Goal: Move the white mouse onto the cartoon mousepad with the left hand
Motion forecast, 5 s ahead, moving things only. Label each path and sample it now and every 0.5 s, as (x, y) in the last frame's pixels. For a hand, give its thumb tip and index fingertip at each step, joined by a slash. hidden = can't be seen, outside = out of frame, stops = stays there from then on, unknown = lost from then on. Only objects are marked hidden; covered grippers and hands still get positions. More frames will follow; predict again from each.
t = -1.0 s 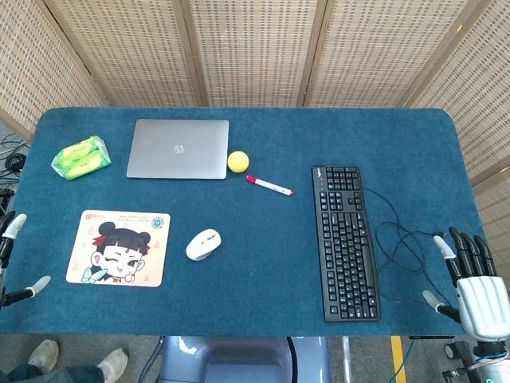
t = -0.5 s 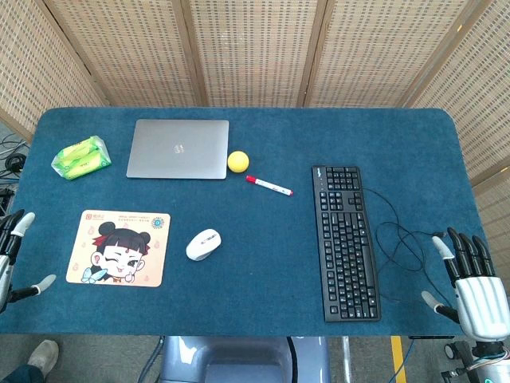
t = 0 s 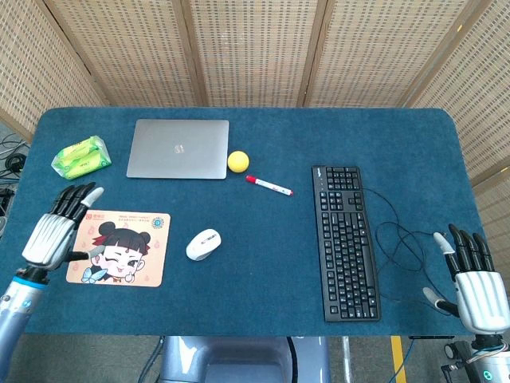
white computer mouse: (203, 244) (203, 244) (203, 244) (203, 244) (210, 253) (210, 253) (210, 253) (210, 253) (210, 253) (206, 253) (202, 252)
left robot hand: (103, 247)/(102, 189) (147, 234)/(158, 182) (178, 230)/(195, 182) (190, 238)/(214, 194) (195, 259)/(228, 220) (194, 260)/(230, 234) (196, 253)/(228, 242) (199, 258)/(236, 259) (199, 259)/(229, 264) (197, 259)/(226, 260) (192, 258)/(218, 259)
right robot hand: (424, 290)/(435, 234) (430, 284)/(443, 229) (437, 279)/(452, 225) (441, 278)/(459, 224) (446, 278)/(466, 223) (450, 277)/(473, 222) (454, 276)/(479, 220) (457, 274)/(483, 220) (461, 274)/(489, 219) (460, 274)/(486, 219) (457, 274)/(481, 220)

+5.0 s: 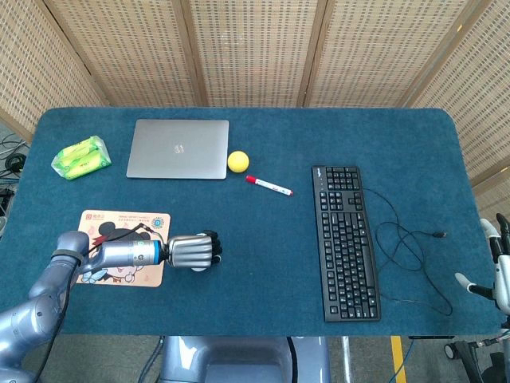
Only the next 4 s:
white computer mouse: (202, 252) (185, 253) (134, 260) (114, 251) (120, 251) stops
left robot hand: (192, 258)/(218, 259) (175, 258)/(203, 260) (124, 264)/(154, 266) (104, 255)/(135, 254) (110, 255)/(141, 251) (109, 255)/(142, 252) (109, 252)/(146, 239) (108, 228)/(129, 188) (94, 257)/(91, 199)
right robot hand: (457, 274)/(481, 220) (456, 275)/(480, 221) (451, 276)/(472, 222) (452, 276)/(471, 223) (454, 275)/(474, 223) (454, 275)/(474, 222) (452, 276)/(473, 222) (449, 277)/(469, 223) (445, 280)/(464, 225)

